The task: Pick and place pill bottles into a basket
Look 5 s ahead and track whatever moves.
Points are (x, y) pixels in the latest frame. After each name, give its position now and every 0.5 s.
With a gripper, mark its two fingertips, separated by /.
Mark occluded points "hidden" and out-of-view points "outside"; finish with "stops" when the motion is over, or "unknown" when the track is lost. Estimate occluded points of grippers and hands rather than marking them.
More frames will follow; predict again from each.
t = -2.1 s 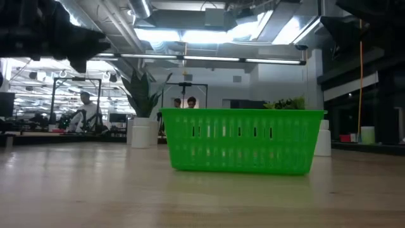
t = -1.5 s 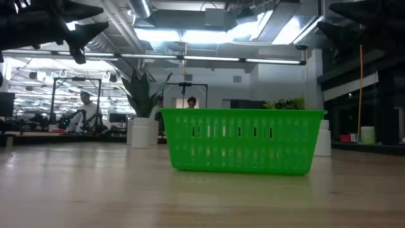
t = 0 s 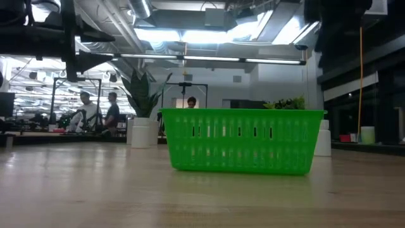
white pill bottle: (320, 138) (320, 138) (320, 138) (320, 138) (320, 138) (320, 138) (320, 138) (320, 138) (289, 108) (254, 45) (244, 17)
robot's left gripper: (114, 59)/(116, 41) (115, 63)/(117, 45) (115, 63)/(117, 44) (115, 64)/(117, 45) stops
robot's right gripper: (317, 55)/(320, 71) (316, 90)/(324, 101) (313, 113)/(322, 116) (312, 124)/(319, 124) (312, 137)/(318, 136) (318, 137)/(323, 136) (316, 134)/(320, 134) (317, 134)/(320, 134) (290, 109)/(293, 112) (243, 15)/(245, 28) outside/(270, 14)

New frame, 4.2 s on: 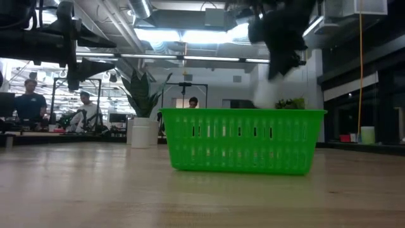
white pill bottle: (269, 88) (245, 16) (248, 32) (258, 71) (268, 106) (274, 125) (271, 129) (273, 132) (273, 134) stops
green plastic basket: (242, 141) (242, 141) (242, 141) (242, 141) (245, 140) (256, 140) (259, 139) stops
robot's left gripper: (116, 66)/(117, 47) (116, 64)/(115, 43) (116, 69)/(116, 50) (115, 70)/(116, 50) (114, 72)/(112, 52) (114, 70)/(111, 49) (115, 68)/(111, 47) (115, 68)/(111, 47) (115, 68)/(111, 47) (115, 40)/(108, 16) outside
robot's right gripper: (266, 76)/(268, 83) outside/(245, 5) (287, 24)/(281, 39) (279, 61)/(273, 73) (275, 99)/(274, 106) (277, 117)/(277, 120) (272, 120)/(275, 120) (272, 121)/(275, 121) (272, 120)/(277, 121) (231, 38)/(238, 45) outside

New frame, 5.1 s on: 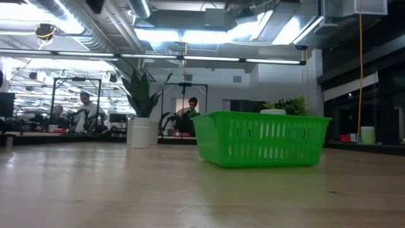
white pill bottle: (141, 133) (141, 133) (142, 133) (145, 133) (143, 137) (142, 140) (142, 140) (142, 140) (138, 139) (133, 140) (130, 139)
robot's left gripper: outside (146, 55)/(145, 49) (143, 105)/(144, 105) (142, 119)/(146, 120) (143, 118)/(149, 118) (145, 57)/(157, 52) (119, 24)/(128, 9) (117, 24)/(124, 10) (117, 23)/(123, 8) stops
robot's right gripper: outside outside/(278, 3) outside outside outside (221, 24)/(225, 37) (161, 74)/(169, 84) (144, 108)/(156, 118) (132, 126)/(147, 134) (133, 141)/(147, 147) (135, 143)/(144, 147)

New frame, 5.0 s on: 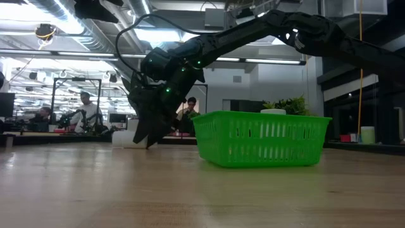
white pill bottle: (130, 139) (130, 139) (135, 127) (143, 110) hidden hidden hidden hidden hidden hidden (205, 0)
robot's left gripper: (118, 22)/(123, 5) (118, 22)/(123, 5) (118, 22)/(123, 5) (115, 20)/(120, 4) (113, 19)/(118, 4) (114, 19)/(119, 4) (127, 21)/(132, 6) (143, 7)/outside (182, 1)/outside outside outside
robot's right gripper: (135, 143)/(144, 147) (136, 144)/(144, 147) (138, 130)/(145, 134) (152, 104)/(158, 107) (168, 46)/(174, 51) outside/(218, 3) outside outside outside outside outside/(196, 3)

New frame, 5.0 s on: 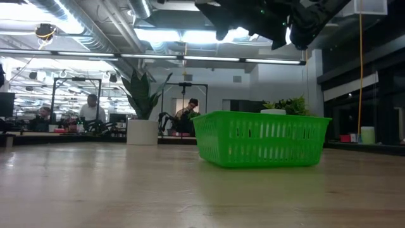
white pill bottle: (205, 0) (200, 3) (195, 6) (196, 5) (197, 4) (199, 1) hidden hidden (196, 16) (207, 42) (221, 75)
robot's left gripper: outside (192, 8)/outside (191, 1)/outside outside outside outside outside outside (189, 9)/outside (214, 25)/(211, 11) (222, 67)/(220, 55)
robot's right gripper: outside/(196, 3) (195, 8)/(190, 20) (193, 13)/(188, 24) (194, 12)/(189, 24) (194, 10)/(188, 25) outside/(195, 10) outside/(194, 15) (214, 14)/(205, 36) outside outside outside

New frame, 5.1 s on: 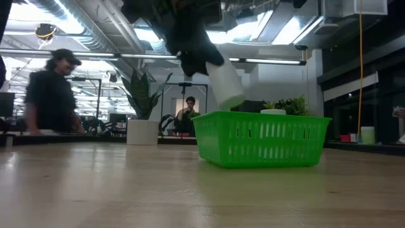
white pill bottle: (273, 135) (267, 135) (263, 134) stops
white pill bottle: (223, 81) (218, 101) (213, 119) (209, 128) (212, 125) (218, 119) (229, 123) (230, 126) (232, 131) (234, 134) (234, 134)
green plastic basket: (261, 139) (258, 139) (255, 139) (251, 139) stops
robot's left gripper: (222, 75)/(220, 63) (220, 91)/(218, 80) (212, 111)/(210, 101) (209, 119)/(207, 110) (209, 113)/(206, 105) (217, 108)/(213, 101) (233, 115)/(229, 109) (233, 116)/(229, 111) (234, 116)/(229, 110) (235, 85)/(229, 77) outside

